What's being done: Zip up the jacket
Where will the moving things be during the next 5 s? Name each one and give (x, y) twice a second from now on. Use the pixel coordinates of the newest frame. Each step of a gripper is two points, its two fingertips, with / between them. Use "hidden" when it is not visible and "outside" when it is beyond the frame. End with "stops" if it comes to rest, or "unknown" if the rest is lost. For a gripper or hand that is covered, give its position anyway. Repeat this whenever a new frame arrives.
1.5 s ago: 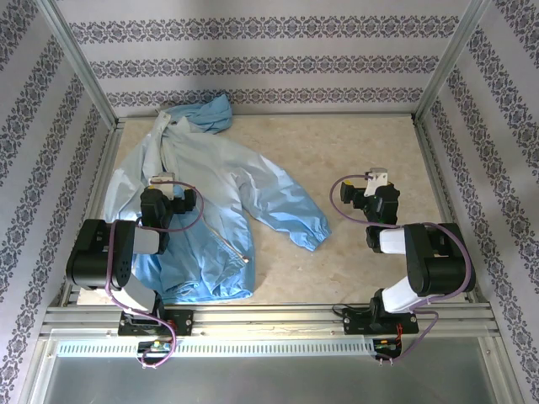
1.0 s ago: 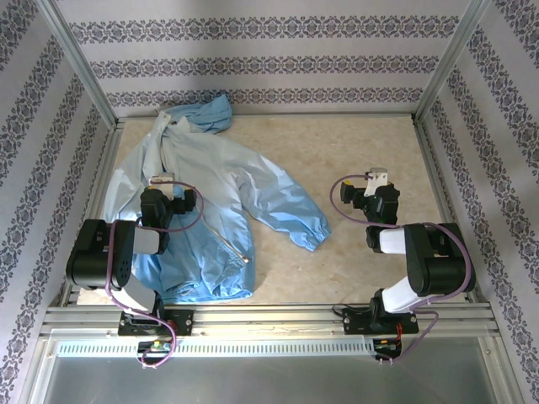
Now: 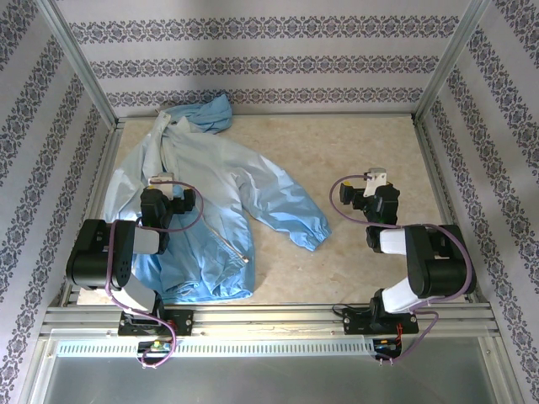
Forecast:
blue and white jacket: (205, 205) (204, 206) (204, 206) (219, 204) (256, 199) (278, 195) (277, 193) stops
robot's left gripper: (159, 186)/(188, 187) (145, 184)/(174, 180) (147, 228)/(164, 218) (192, 227)/(202, 223) (263, 205)/(272, 205) (240, 209)/(257, 210) (242, 237)/(246, 237) (210, 235)/(210, 235) (233, 244)/(233, 244) (253, 224)/(253, 224) (259, 233)/(259, 233)
robot's right gripper: (347, 182)/(375, 182) (330, 159)/(359, 156) (241, 193)/(256, 185) (241, 209)/(248, 207) (312, 202)/(319, 204) (299, 205)/(311, 205) (285, 210)/(293, 209) (282, 206)/(294, 206) (289, 208)/(302, 207) (296, 231)/(302, 231) (276, 225)/(287, 227)

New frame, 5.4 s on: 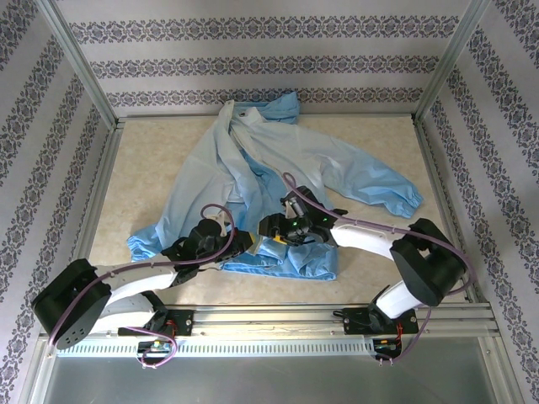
robot's left gripper: (254, 239)/(254, 239) (253, 234)/(253, 234) (251, 234)/(251, 234) (249, 235)/(249, 235) (242, 231)/(246, 229) (252, 240)/(257, 237) (259, 234)/(259, 234) (253, 233)/(253, 233) (251, 235)/(251, 235) (247, 235)/(247, 235) (237, 242)/(237, 242)
robot's right gripper: (259, 232)/(273, 238) (252, 228)/(253, 229) (248, 226)/(257, 231) (255, 234)/(255, 234) (255, 225)/(255, 225) (257, 224)/(257, 224) (258, 221)/(262, 222) (320, 232)/(335, 236) (323, 243)/(335, 245) (325, 244)/(328, 244) (275, 252)/(285, 246)

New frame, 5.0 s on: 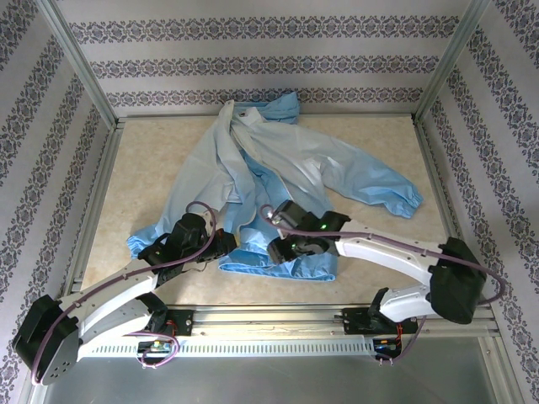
robot's left gripper: (237, 242)/(237, 242) (236, 247)/(236, 247) (236, 248)/(236, 248) (236, 246)/(236, 246) (230, 245)/(230, 245) (225, 250)/(225, 250) (228, 250)/(228, 250) (235, 252)/(235, 252) (240, 239)/(240, 239) (260, 250)/(260, 250) (261, 247)/(261, 247)
robot's right gripper: (274, 253)/(284, 247) (280, 238)/(296, 236) (314, 242)/(332, 245) (321, 245)/(325, 245) (289, 235)/(290, 234) (243, 264)/(256, 257) (263, 256)/(279, 254) (257, 253)/(266, 253) (270, 237)/(271, 237) (272, 255)/(277, 251) (264, 265)/(273, 258)

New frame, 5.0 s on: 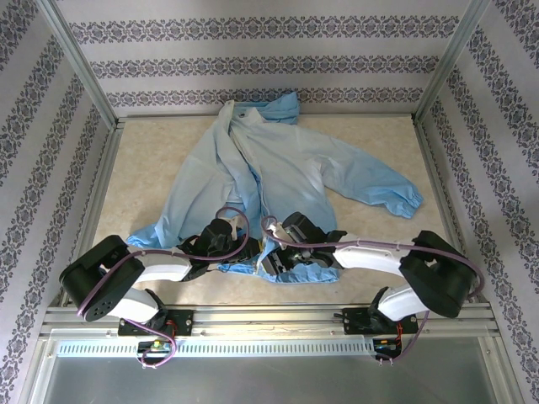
robot's left gripper: (261, 247)/(261, 247) (261, 231)/(261, 231) (263, 230)/(263, 230) (258, 224)/(258, 224) (247, 230)/(255, 231) (250, 226)/(257, 227) (264, 228)/(268, 228) (267, 228)/(272, 227) stops
robot's right gripper: (264, 265)/(273, 259) (272, 241)/(272, 241) (284, 227)/(284, 227) (283, 227)/(283, 227) (283, 226)/(283, 226) (286, 223)/(286, 223) (286, 221)/(286, 221) (287, 219)/(287, 219) stops

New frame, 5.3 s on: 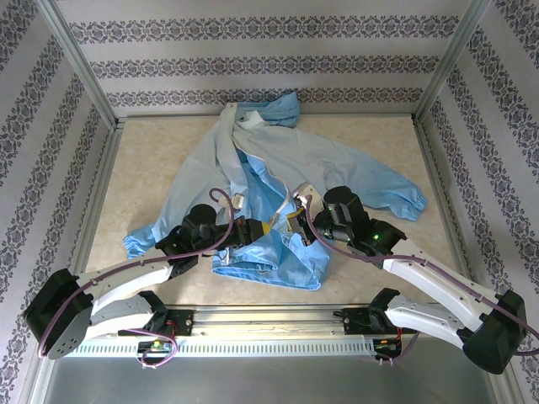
robot's left gripper: (269, 228)/(269, 228) (267, 234)/(267, 234) (243, 232)/(250, 230) (211, 253)/(220, 248) (224, 254)/(229, 252) (227, 256)/(233, 253) (232, 256)/(232, 256) (242, 237)/(242, 237) (256, 232)/(256, 232) (260, 229)/(260, 229) (260, 228)/(260, 228)
robot's right gripper: (287, 218)/(287, 217) (287, 217)/(288, 217) (286, 222)/(286, 222) (280, 236)/(280, 236) (278, 239)/(278, 239) (277, 238)/(277, 238) (275, 240)/(275, 240) (277, 242)/(277, 242) (280, 237)/(280, 237) (281, 235)/(281, 235) (283, 230)/(283, 230)

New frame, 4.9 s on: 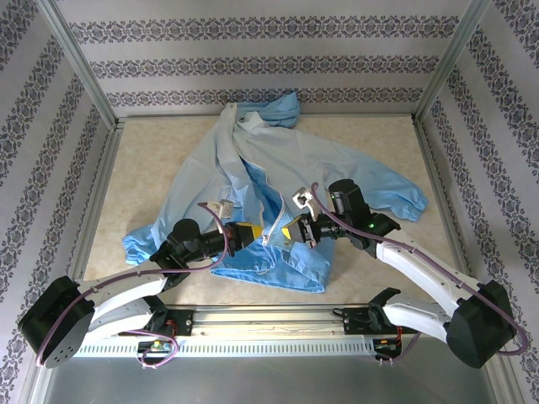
robot's left gripper: (260, 228)/(260, 228) (259, 226)/(259, 226) (259, 226)/(259, 226) (260, 228)/(260, 228) (260, 227)/(260, 227) (261, 223)/(261, 223) (260, 220)/(260, 220) stops

